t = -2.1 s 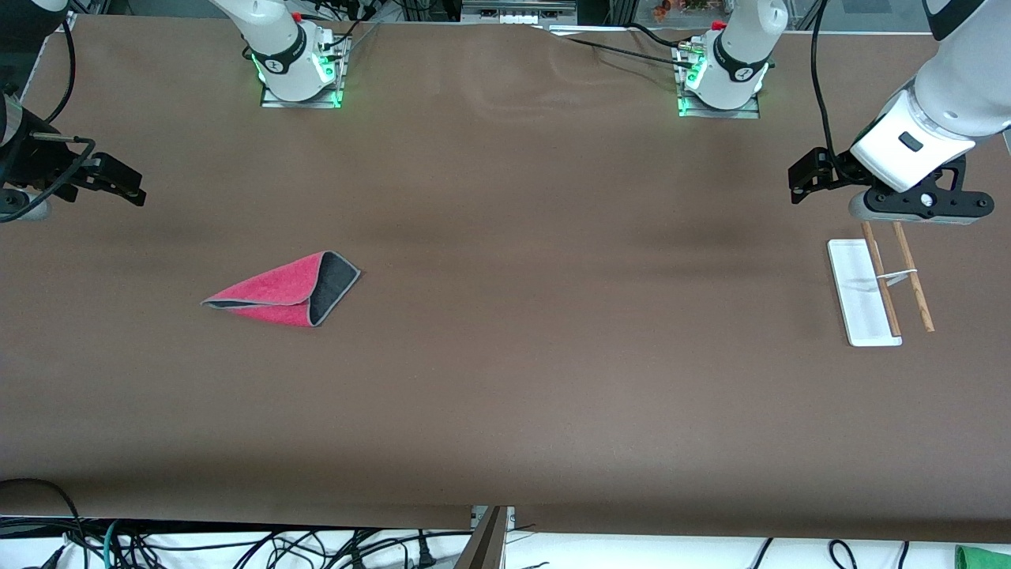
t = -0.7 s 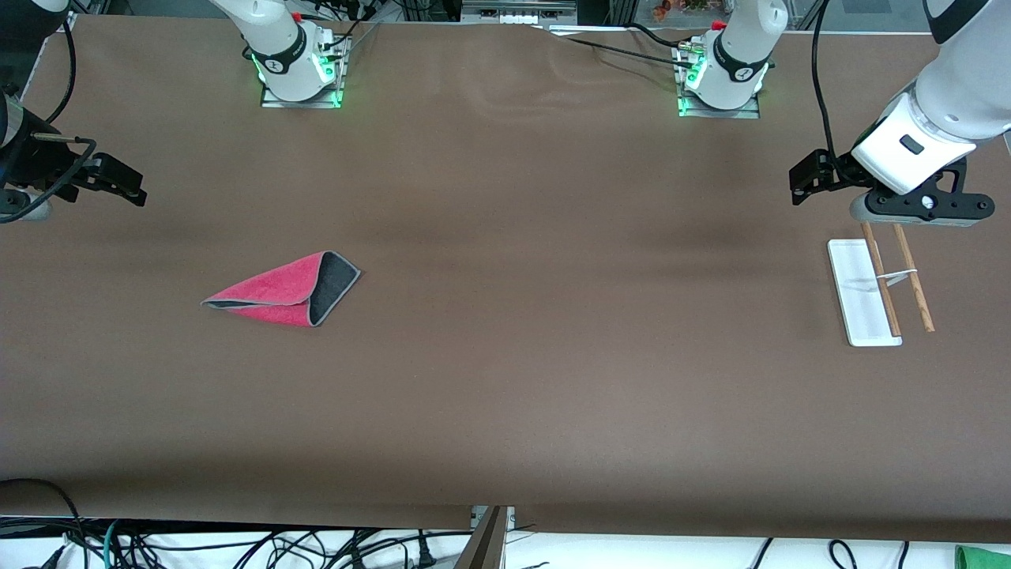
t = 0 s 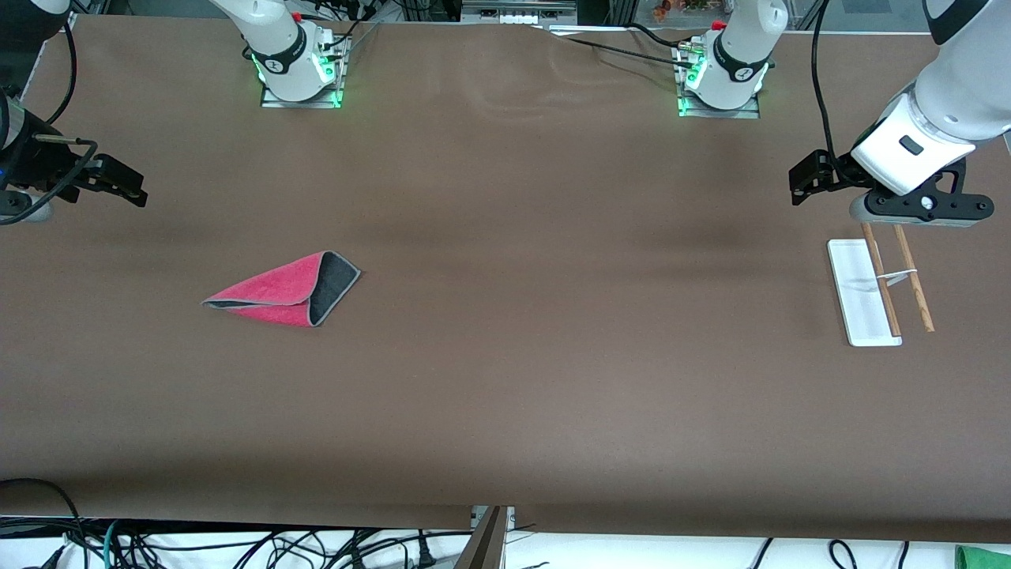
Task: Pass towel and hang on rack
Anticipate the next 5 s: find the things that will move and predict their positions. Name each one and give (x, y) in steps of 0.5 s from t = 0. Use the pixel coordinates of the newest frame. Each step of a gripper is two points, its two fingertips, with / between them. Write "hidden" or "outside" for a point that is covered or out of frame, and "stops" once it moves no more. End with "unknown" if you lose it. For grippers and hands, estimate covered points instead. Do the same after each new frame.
robot's right gripper: (79, 197)/(141, 201) (102, 216)/(161, 220) (143, 259)/(188, 276) (167, 283)/(196, 311) (182, 288)/(208, 317) (187, 284)/(211, 313) (192, 284)/(213, 309) (208, 292)/(210, 294) (207, 295)/(207, 295) (203, 294)/(203, 295) (239, 262)/(240, 262)

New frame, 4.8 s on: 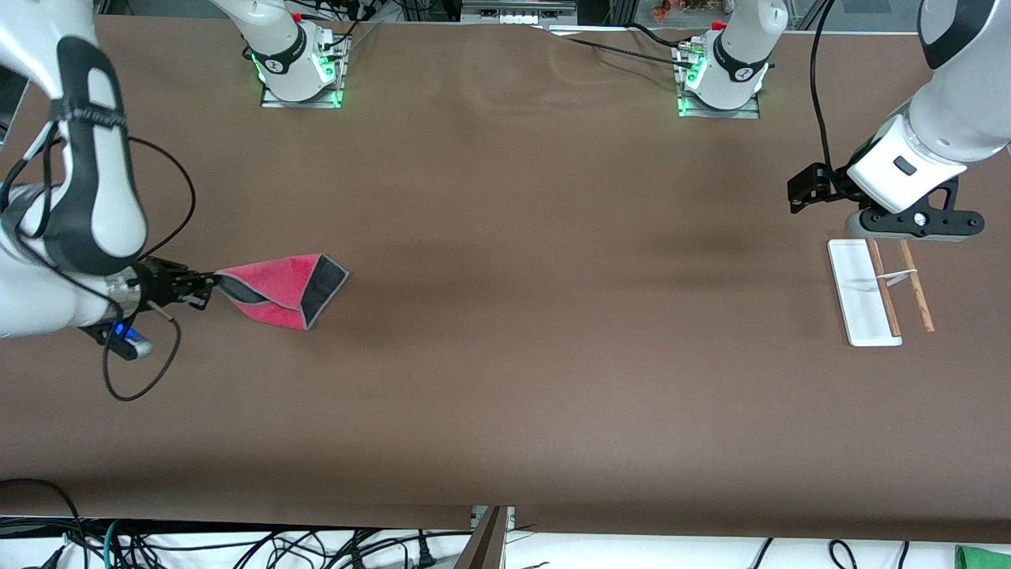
pink and gray towel: (288, 289) (327, 264) (416, 226) (493, 187) (562, 161) (602, 151) (622, 138) (629, 130) (624, 131) stops
robot's left gripper: (795, 207)/(857, 209) (799, 205)/(860, 211) (812, 194)/(873, 202) (790, 185)/(844, 203) (733, 195)/(771, 221) (709, 184)/(723, 224) (697, 178)/(688, 227) (684, 142)/(656, 192) (676, 126)/(646, 175) (679, 128)/(649, 173) (664, 135)/(650, 154)
robot's right gripper: (216, 277)/(216, 277) (290, 235)/(291, 235) (394, 180)/(395, 181) (483, 130)/(484, 130) (573, 113)/(574, 113) (615, 97)/(616, 97) (644, 68)/(645, 67) stops

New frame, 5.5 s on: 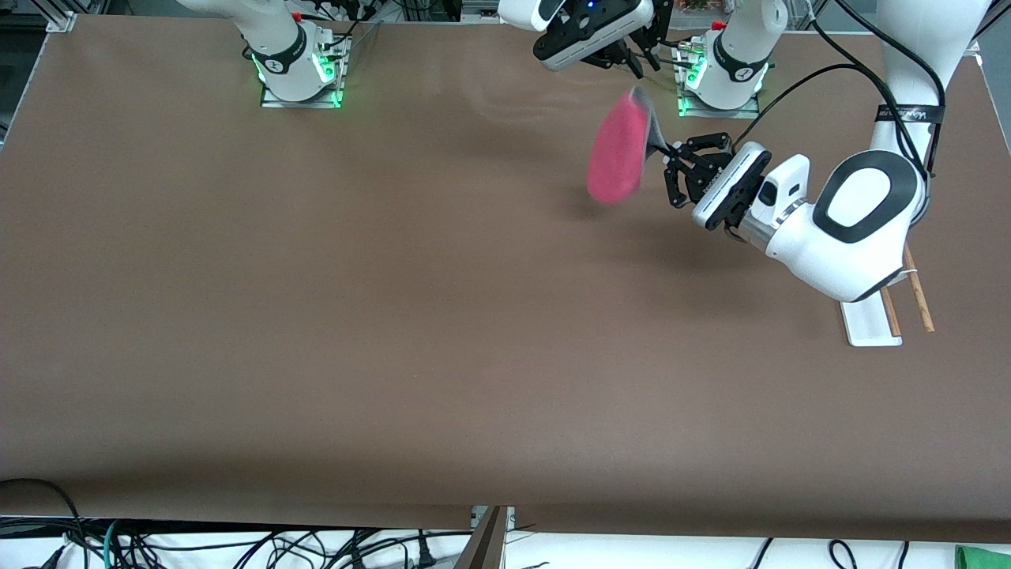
pink and gray towel: (622, 147) (630, 186) (673, 196) (733, 195) (815, 218) (860, 236) (895, 244) (913, 247) (919, 248) stops
robot's left gripper: (659, 144)/(658, 145) (660, 147)/(659, 149) (698, 150)/(697, 151) (776, 156)/(775, 157) (865, 175)/(864, 177) (911, 194)/(911, 195) (966, 207)/(966, 208) outside outside outside (1005, 221)/(1005, 222)
robot's right gripper: (644, 72)/(656, 66) (587, 86)/(646, 62) (489, 123)/(551, 109) (355, 217)/(411, 215) (239, 254)/(293, 264) (136, 238)/(194, 250) (100, 205)/(159, 218) (104, 207)/(161, 217) stops

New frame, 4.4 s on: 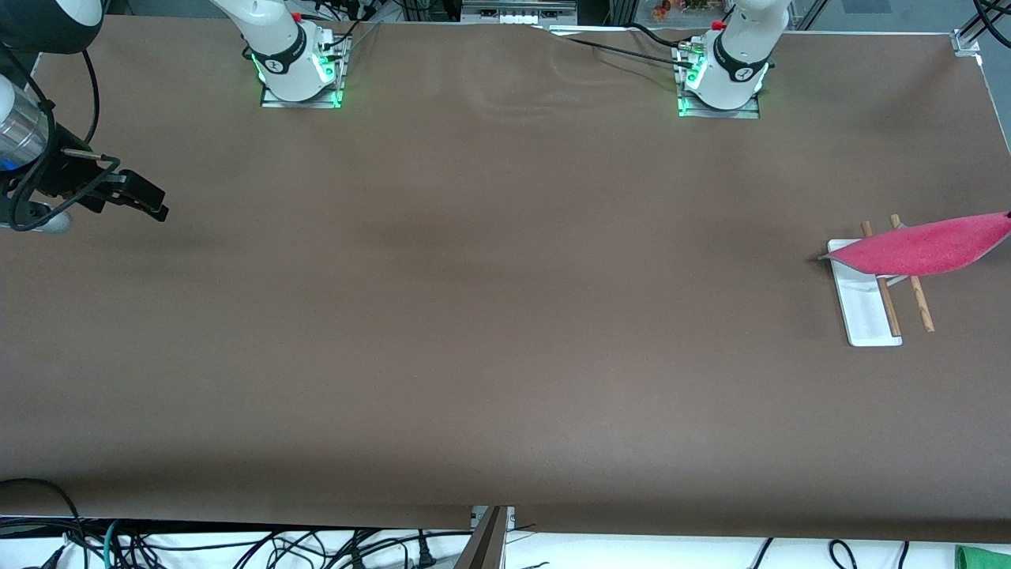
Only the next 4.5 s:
pink and gray towel: (924, 248) (923, 249) (922, 251) (905, 252) (888, 253) stops
robot's left gripper: outside (1006, 220)/(1007, 221) (1001, 226)/(1001, 227) (995, 230)/(1005, 245) outside outside (984, 212)/outside (908, 184)/(969, 209) (873, 199)/(938, 215) (822, 202)/(883, 206)

